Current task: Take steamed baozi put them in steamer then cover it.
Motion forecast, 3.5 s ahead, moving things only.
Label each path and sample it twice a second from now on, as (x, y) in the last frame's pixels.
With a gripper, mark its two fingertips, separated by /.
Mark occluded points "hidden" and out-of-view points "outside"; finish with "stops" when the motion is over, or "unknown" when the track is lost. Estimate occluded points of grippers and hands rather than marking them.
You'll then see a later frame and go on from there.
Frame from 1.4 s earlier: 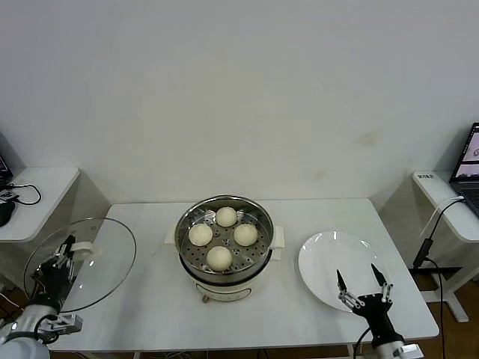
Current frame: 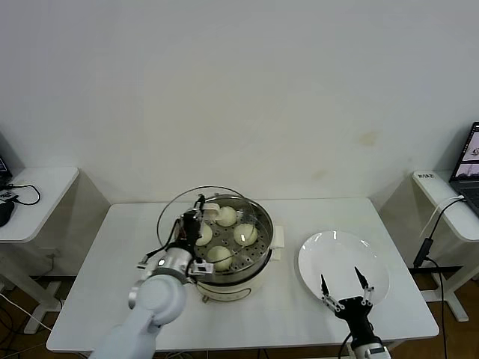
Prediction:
glass lid with white handle: (207, 225) (218, 229) (224, 232) stops
robot's left gripper: (202, 198)/(203, 200) (216, 202)/(217, 204) (223, 206)/(224, 208) (224, 208)/(224, 210) (221, 204)/(223, 217) (211, 209)/(223, 232) (151, 247)/(185, 260) (120, 291)/(156, 291)
robot's right gripper: (357, 268)/(325, 273) (349, 270)/(318, 277) (347, 271)/(316, 278) (346, 271)/(315, 278) (346, 273)/(315, 280) (348, 277)/(317, 284) (353, 280)/(322, 288) (347, 291)/(317, 299)

